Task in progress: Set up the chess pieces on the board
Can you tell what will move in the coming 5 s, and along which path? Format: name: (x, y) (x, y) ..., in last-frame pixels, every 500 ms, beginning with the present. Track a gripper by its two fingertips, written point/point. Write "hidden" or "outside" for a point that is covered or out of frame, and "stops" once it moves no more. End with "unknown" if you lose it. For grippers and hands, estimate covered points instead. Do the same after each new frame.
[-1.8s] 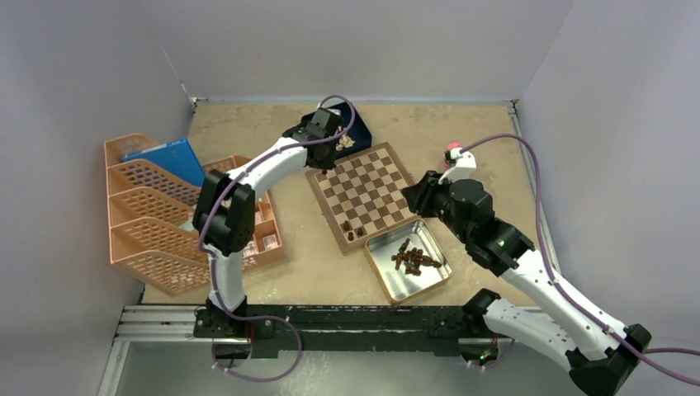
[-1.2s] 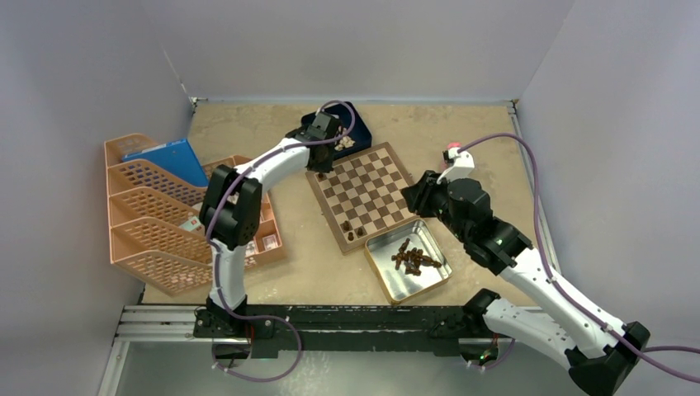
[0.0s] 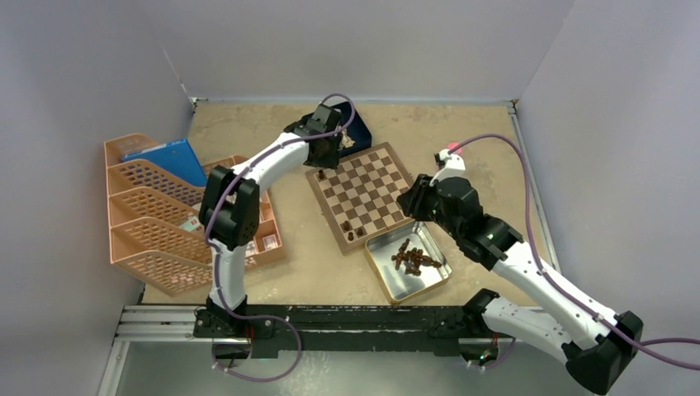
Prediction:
robot's left gripper: (317, 164)/(332, 167) (315, 161)/(338, 164) (296, 205)/(317, 212) (297, 205)/(318, 213) (297, 206)/(318, 214) (297, 206)/(318, 215) (297, 206)/(318, 214) (295, 205)/(317, 213) (293, 204)/(315, 211) stops
robot's right gripper: (399, 197)/(408, 197) (399, 221)/(408, 222) (400, 252)/(410, 253) (406, 251)/(416, 252) (408, 249)/(415, 250) (400, 248)/(408, 249) (401, 251)/(410, 252) (400, 253)/(407, 254) (402, 254)/(405, 254) (404, 254)/(406, 255) (396, 230)/(398, 230)

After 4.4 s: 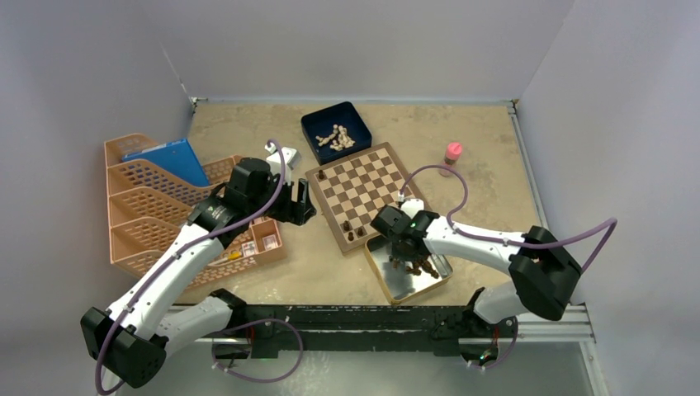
robot's left gripper: (292, 203)/(314, 211) (291, 202)/(313, 210) (269, 191)/(294, 197) stops
robot's right gripper: (404, 255)/(406, 255) (399, 236)/(402, 237) (372, 207)/(375, 207) (358, 218)/(360, 218) (356, 220)/(358, 219) (354, 219)/(358, 219) (353, 217)/(359, 216) (357, 208)/(364, 207) (385, 225)/(393, 225) (401, 237)/(408, 238) (400, 239)/(408, 240)

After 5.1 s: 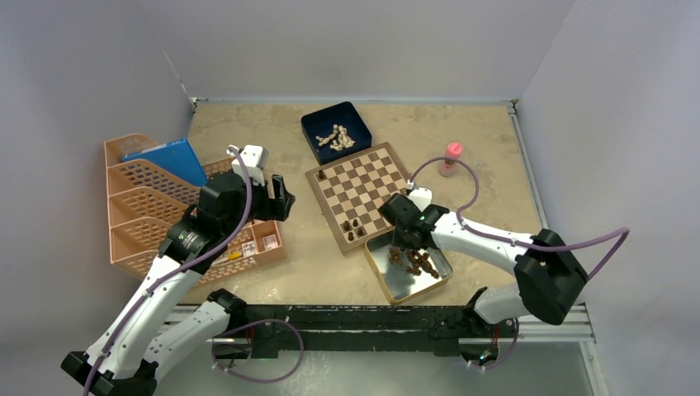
robot's left gripper: (267, 192)/(292, 197) (268, 192)/(293, 197) (268, 192)/(293, 197) (272, 193)/(297, 198) (299, 204)/(318, 207) (309, 212)/(325, 213) (319, 217)/(332, 216) (322, 196)/(335, 197) (323, 190)/(337, 191) (321, 187)/(330, 189) (322, 187)/(325, 188)
robot's right gripper: (400, 241)/(408, 242) (401, 244)/(405, 244) (401, 238)/(404, 239) (396, 225)/(398, 225) (371, 206)/(373, 205) (351, 192)/(353, 191) (337, 188)/(339, 188) (321, 177)/(323, 178) stops

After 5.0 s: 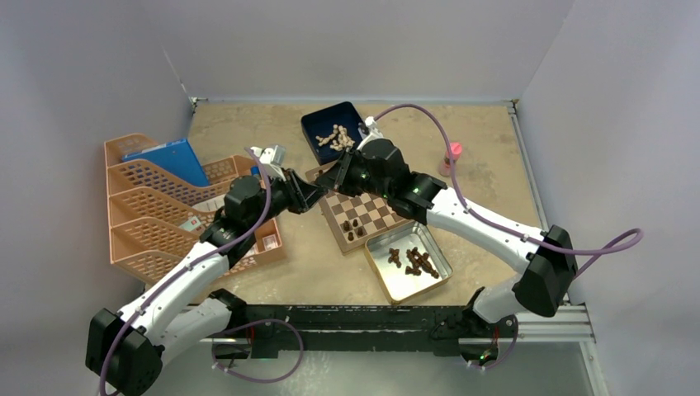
dark brown chess pawn: hidden (322, 197) (307, 209) (291, 212) stops
robot's left gripper: (322, 187)/(325, 188) (320, 195)/(324, 195) (310, 215)/(313, 216) (293, 213)/(297, 215) stops
robot's right gripper: (318, 180)/(320, 181) (325, 181)/(327, 181) (346, 190)/(348, 190) (353, 202)/(355, 202) (354, 206)/(356, 206) stops

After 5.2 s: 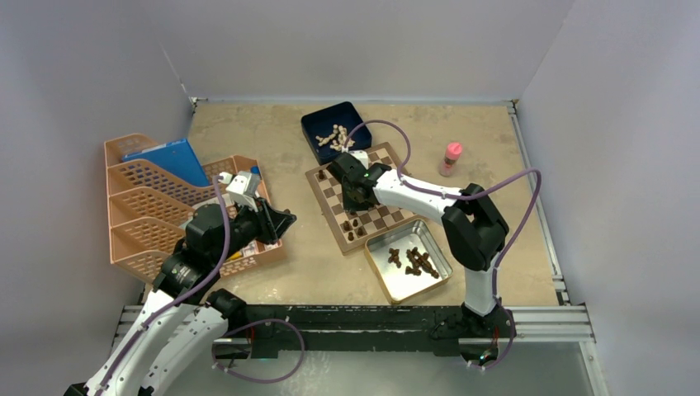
dark brown chess pawn: (288, 212) (288, 212) (288, 212) (288, 212) (288, 212) (291, 214) (296, 218) (305, 216) stops
robot's left gripper: (290, 214)/(294, 215) (290, 214)/(294, 215) (290, 214)/(294, 215) (290, 214)/(294, 215) (290, 213)/(294, 215) (290, 213)/(294, 215) (299, 220)/(303, 221) (311, 219)/(314, 219) stops
robot's right gripper: (352, 208)/(355, 208) (350, 210)/(352, 209) (350, 208)/(353, 208) (351, 208)/(353, 208) (351, 209)/(354, 209) (349, 211)/(355, 210) (343, 190)/(350, 190) (343, 189)/(350, 184) (331, 217)/(336, 205) (309, 229)/(315, 215) (308, 225)/(315, 210)

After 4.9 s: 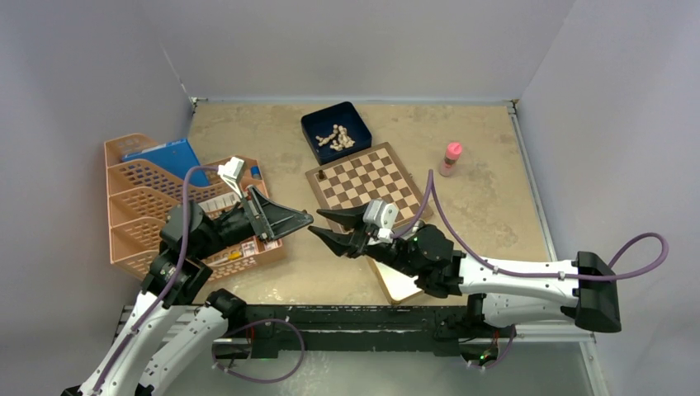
dark brown chess pawn: (305, 212) (306, 211) (307, 211) (309, 210) (315, 208) (327, 199) (339, 180) hidden (371, 211) stops
robot's left gripper: (311, 216)/(312, 215) (314, 215)/(315, 214) (314, 215)/(314, 213) (314, 214)/(315, 212) (315, 213)/(317, 210) (316, 212)/(320, 210) (310, 209)/(319, 222) (298, 215)/(313, 235) (291, 213)/(308, 232) stops
robot's right gripper: (309, 225)/(316, 211) (306, 224)/(311, 213) (305, 225)/(311, 212) (310, 216)/(310, 215) (317, 211)/(318, 211) (331, 206)/(331, 206) (342, 182)/(343, 182) (365, 199)/(365, 198) (373, 212)/(373, 212) (368, 208)/(375, 206) (370, 206)/(375, 204)

